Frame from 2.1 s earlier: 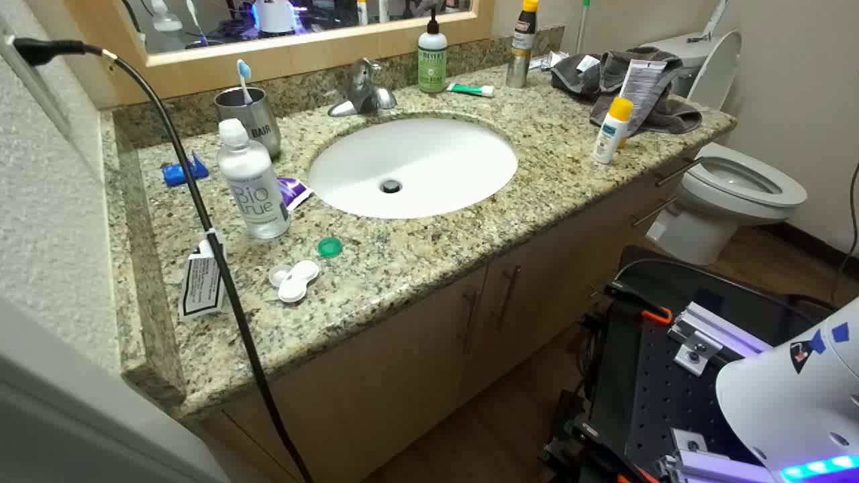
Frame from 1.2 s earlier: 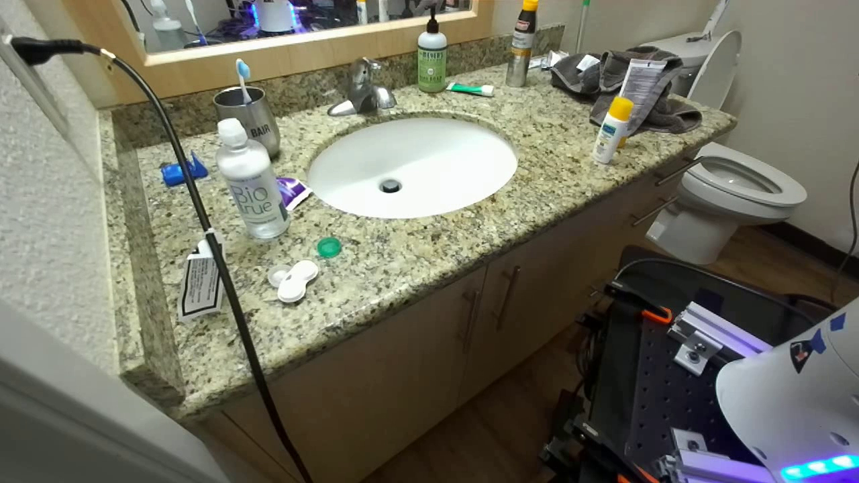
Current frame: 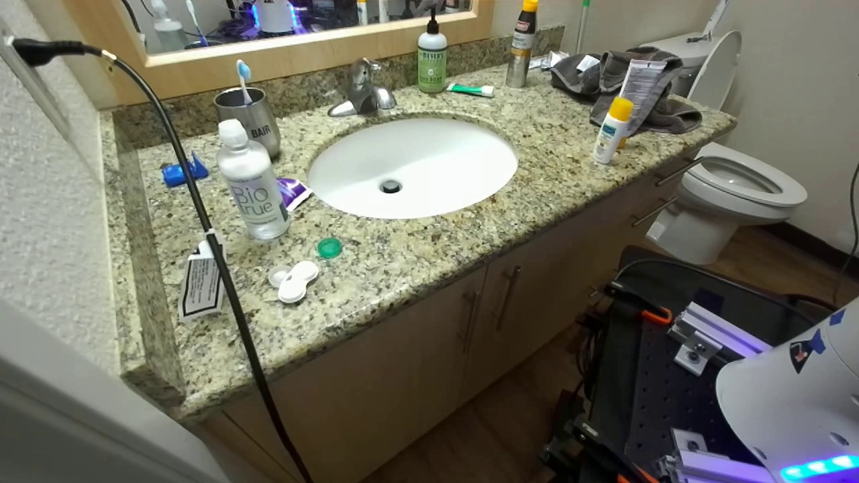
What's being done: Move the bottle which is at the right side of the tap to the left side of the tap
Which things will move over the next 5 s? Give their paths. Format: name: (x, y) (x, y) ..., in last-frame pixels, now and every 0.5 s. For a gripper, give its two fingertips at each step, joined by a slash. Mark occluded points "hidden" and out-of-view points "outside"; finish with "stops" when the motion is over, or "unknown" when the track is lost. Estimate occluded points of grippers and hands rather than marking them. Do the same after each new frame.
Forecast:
black robot gripper: outside outside outside outside outside (443, 4)/(484, 8) (445, 6)/(485, 10) (421, 7)/(461, 12) (419, 12)/(459, 17) (429, 31)/(470, 35) (428, 30)/(469, 36)

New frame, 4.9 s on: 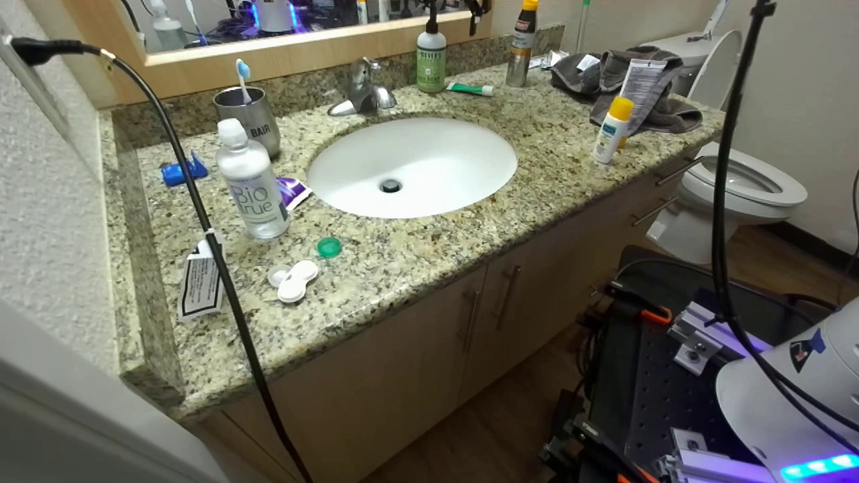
black robot gripper: (432, 31)/(472, 36) (418, 25)/(459, 32) (413, 16)/(452, 24) (426, 23)/(457, 35) (428, 24)/(458, 38) (432, 23)/(459, 36) (438, 26)/(454, 34) (441, 24)/(449, 30) (437, 12)/(447, 17) outside outside

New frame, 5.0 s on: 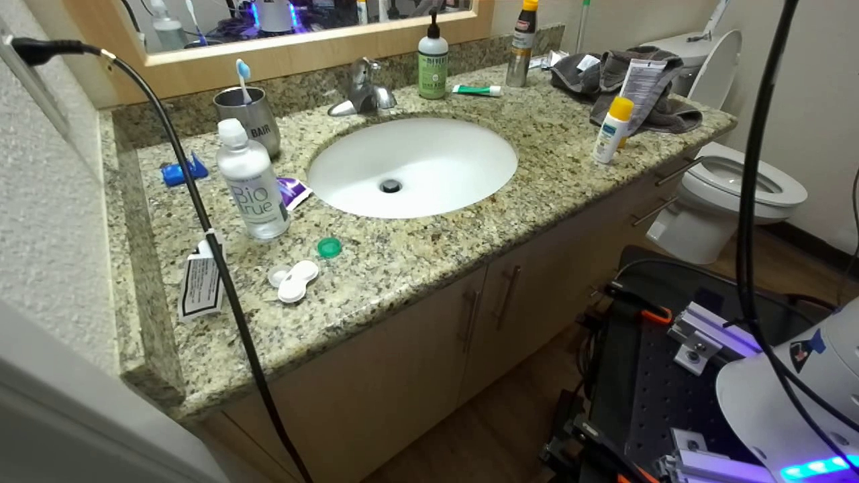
black robot gripper: outside (428, 16)/(472, 20) (428, 21)/(472, 26) (428, 25)/(470, 31) (427, 24)/(469, 31) (425, 29)/(465, 37) (423, 35)/(462, 43) (424, 36)/(462, 44) (425, 35)/(462, 44) (432, 37)/(454, 45) (437, 39)/(449, 43)

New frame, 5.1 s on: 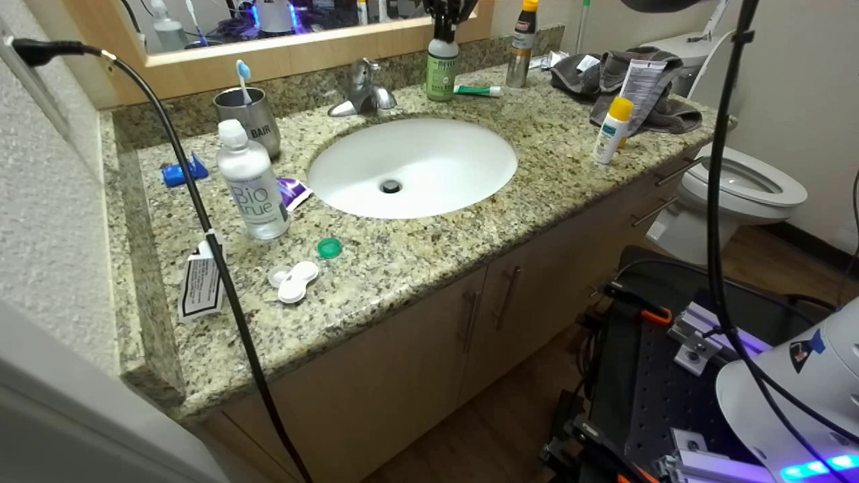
green soap pump bottle: (442, 66) (444, 50) (435, 22) (403, 2) (371, 9) (358, 26) (332, 45) (317, 53) (310, 65) (300, 69) (302, 76)
black robot gripper: (438, 39)/(448, 43) (441, 20)/(450, 24) outside outside outside outside (314, 8)/(323, 12) (306, 13)/(316, 17) (298, 29)/(309, 33) (288, 37)/(301, 41) (291, 43)/(303, 48)

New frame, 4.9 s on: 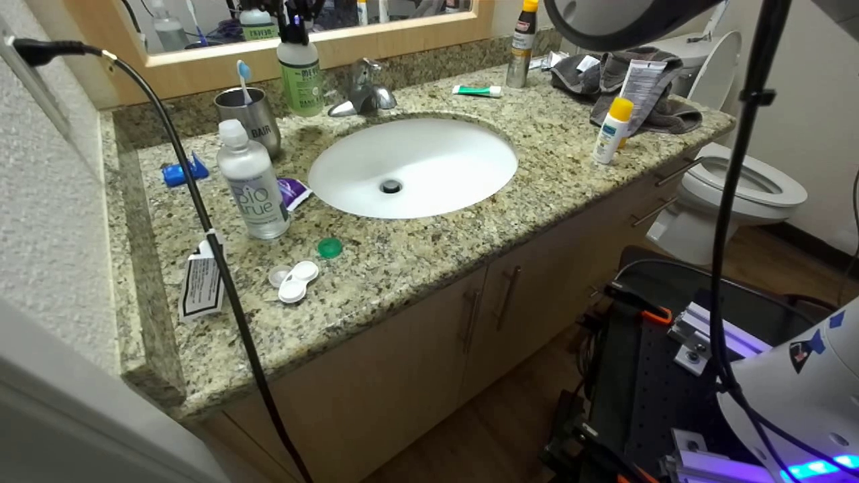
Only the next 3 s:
green soap pump bottle: (301, 74) (304, 82) (307, 91) stops
black robot gripper: (290, 40)/(302, 46) (293, 50)/(305, 55) (295, 59)/(309, 64) (297, 63)/(310, 68) (297, 62)/(310, 67) (281, 48)/(310, 61) (267, 36)/(310, 55)

